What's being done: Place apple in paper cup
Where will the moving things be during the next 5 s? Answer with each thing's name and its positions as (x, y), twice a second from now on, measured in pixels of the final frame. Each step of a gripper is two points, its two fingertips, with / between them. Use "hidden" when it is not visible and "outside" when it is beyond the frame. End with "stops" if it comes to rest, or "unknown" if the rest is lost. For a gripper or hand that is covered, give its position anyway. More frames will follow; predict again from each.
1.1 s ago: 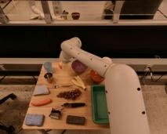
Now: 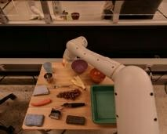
red-yellow apple: (65, 63) (80, 62) (93, 57) (98, 54) (100, 55) (102, 57) (104, 58) (104, 58) (105, 56) (106, 57) (104, 56)
robot's right gripper: (65, 62)/(64, 61) (79, 61)/(79, 60) (94, 57)/(94, 56) (98, 51)/(99, 50) (99, 54)/(99, 53) (102, 56)/(102, 54) (104, 56)/(104, 55) (103, 56)/(104, 55) (105, 55)/(106, 54) (106, 56)/(106, 55) (103, 55)/(103, 54)

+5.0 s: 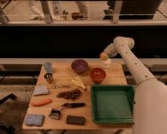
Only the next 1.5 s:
robot's right gripper: (103, 55)/(103, 54) (103, 56)/(104, 51) (102, 60)/(106, 48) (101, 60)/(106, 47)

